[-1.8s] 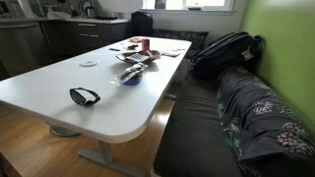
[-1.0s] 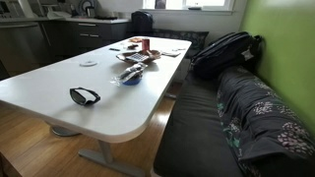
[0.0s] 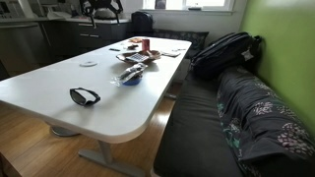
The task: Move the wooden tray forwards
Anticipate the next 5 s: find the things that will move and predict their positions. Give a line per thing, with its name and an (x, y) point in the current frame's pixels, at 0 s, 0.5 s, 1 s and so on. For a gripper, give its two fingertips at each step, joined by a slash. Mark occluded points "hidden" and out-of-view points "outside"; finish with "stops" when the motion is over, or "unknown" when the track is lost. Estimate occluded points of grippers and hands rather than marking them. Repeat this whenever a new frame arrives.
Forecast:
gripper: (119, 24)/(96, 27) (122, 22)/(105, 29) (125, 18)/(110, 29) (124, 48)/(109, 55) (123, 52)/(109, 57) (133, 51)/(117, 55) (139, 52)/(122, 54) (159, 59)/(141, 55) (157, 49)/(143, 40) (145, 56)/(135, 45) (146, 56)/(136, 45)

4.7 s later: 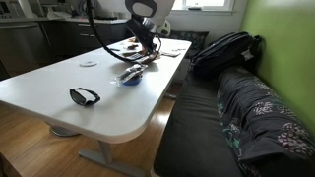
wooden tray: (139, 57) (139, 57) (139, 57) (139, 57) (139, 57) (138, 57) (138, 57) (136, 55) (134, 53) (126, 45) (116, 43)
calculator: (137, 58) (137, 58) (137, 58) (137, 58) (137, 58) (137, 58) (136, 58) (135, 56) (132, 55) (125, 47) (115, 45)
gripper: (146, 55)/(136, 44) (148, 58)/(138, 47) (150, 62)/(138, 51) (150, 65)/(139, 55) (147, 65)/(140, 59) (144, 63)/(143, 62) (144, 65)/(139, 61) (142, 64)/(139, 61) (141, 60)/(140, 59) (136, 52)/(134, 51) (133, 53)/(132, 51)

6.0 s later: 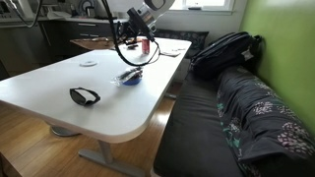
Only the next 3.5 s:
wooden tray: (95, 43) (87, 47) (76, 50) (69, 52) (66, 55) (61, 60) (61, 64) (61, 66)
calculator: (94, 44) (87, 48) (77, 52) (70, 55) (67, 58) (62, 62) (61, 66) (60, 67)
gripper: (117, 46)/(115, 45) (110, 50)/(108, 48) (98, 51)/(96, 50) (93, 53)/(91, 52) (87, 56)/(85, 55) (84, 59)/(82, 58) (81, 62)/(79, 61) (90, 60)/(81, 56)

